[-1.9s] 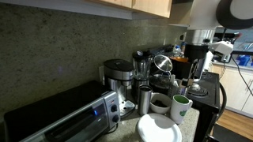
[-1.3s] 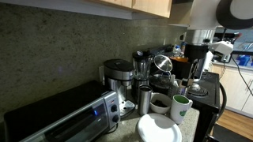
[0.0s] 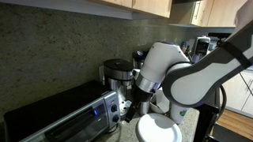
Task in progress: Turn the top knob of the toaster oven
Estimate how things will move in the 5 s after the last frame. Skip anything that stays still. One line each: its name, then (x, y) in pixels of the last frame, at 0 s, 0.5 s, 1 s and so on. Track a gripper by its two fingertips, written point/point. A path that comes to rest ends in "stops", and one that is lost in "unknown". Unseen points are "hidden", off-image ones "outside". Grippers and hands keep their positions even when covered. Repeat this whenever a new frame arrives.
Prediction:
gripper: (135, 108)/(128, 120) (127, 101)/(120, 114) (123, 99)/(115, 112) (118, 105)/(109, 118) (117, 106)/(107, 120) (117, 107)/(109, 118) (116, 108)/(111, 115) (115, 110)/(113, 113) (115, 110)/(113, 113) (114, 114)/(114, 114) (114, 113)/(114, 113)

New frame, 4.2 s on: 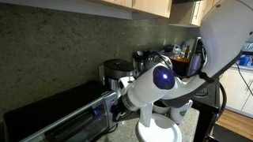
gripper: (115, 110)/(113, 113) (114, 114)/(114, 114) (114, 113)/(114, 113) (114, 113)/(114, 113) (114, 113)/(114, 113) (113, 114)/(113, 114) (113, 114)/(113, 114) (109, 115)/(109, 115) (114, 109)/(107, 113) (122, 104)/(110, 114) (126, 104)/(115, 116)

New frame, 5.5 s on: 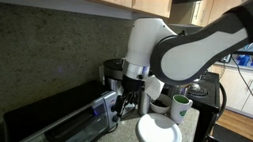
gripper: (130, 103)/(120, 115) (137, 98)/(129, 110) (150, 93)/(146, 104) (154, 93)/(150, 104) stops

